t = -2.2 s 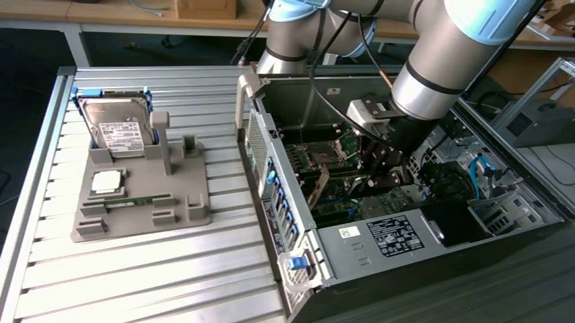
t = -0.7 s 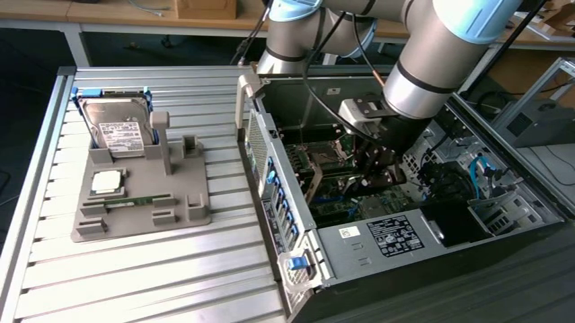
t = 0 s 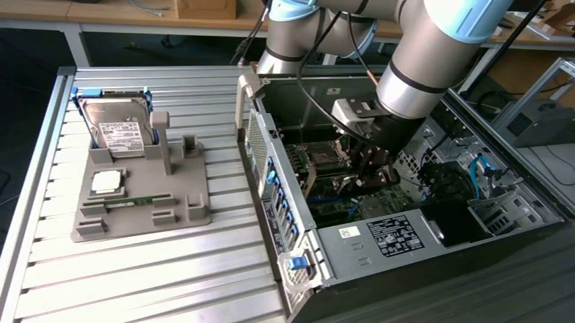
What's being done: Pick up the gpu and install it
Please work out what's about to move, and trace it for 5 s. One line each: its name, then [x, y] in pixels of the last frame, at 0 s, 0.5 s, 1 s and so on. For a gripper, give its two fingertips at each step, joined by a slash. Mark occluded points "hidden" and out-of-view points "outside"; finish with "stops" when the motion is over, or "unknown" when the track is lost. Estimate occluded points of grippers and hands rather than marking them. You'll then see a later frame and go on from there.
black graphics card: [348, 183] [344, 182] [341, 181] [338, 179] [337, 180] [335, 181] [334, 182] stops
robot gripper: [359, 183]/[358, 179] [355, 181]/[353, 177] [351, 180]/[349, 175] [347, 179]/[345, 174] [344, 179]/[343, 175] [342, 180]/[340, 176] [340, 181]/[338, 177] [338, 183]/[337, 178] stops

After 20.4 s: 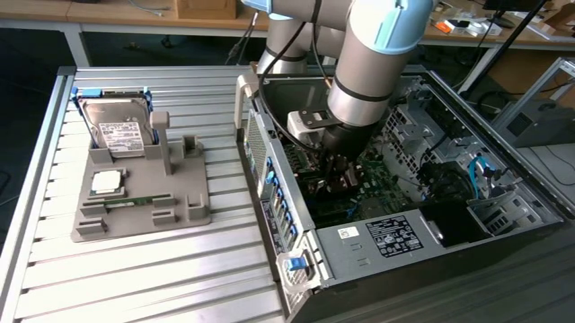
robot gripper: [329, 189]/[327, 185] [329, 190]/[327, 184] [330, 180]/[328, 173] [332, 166]/[329, 159] [334, 163]/[331, 156] [339, 161]/[337, 155] [348, 161]/[345, 155] [356, 161]/[353, 155] [359, 161]/[357, 156] [358, 162]/[356, 157] [350, 163]/[348, 158]

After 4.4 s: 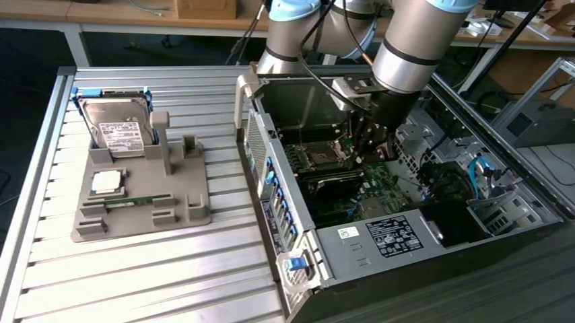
robot gripper: [359, 161]/[358, 157] [353, 162]/[351, 158] [338, 165]/[336, 161] [324, 167]/[323, 163] [319, 168]/[318, 165] [314, 170]/[313, 166] [311, 170]/[310, 167] [308, 171]/[307, 168] [306, 172]/[305, 168] stops

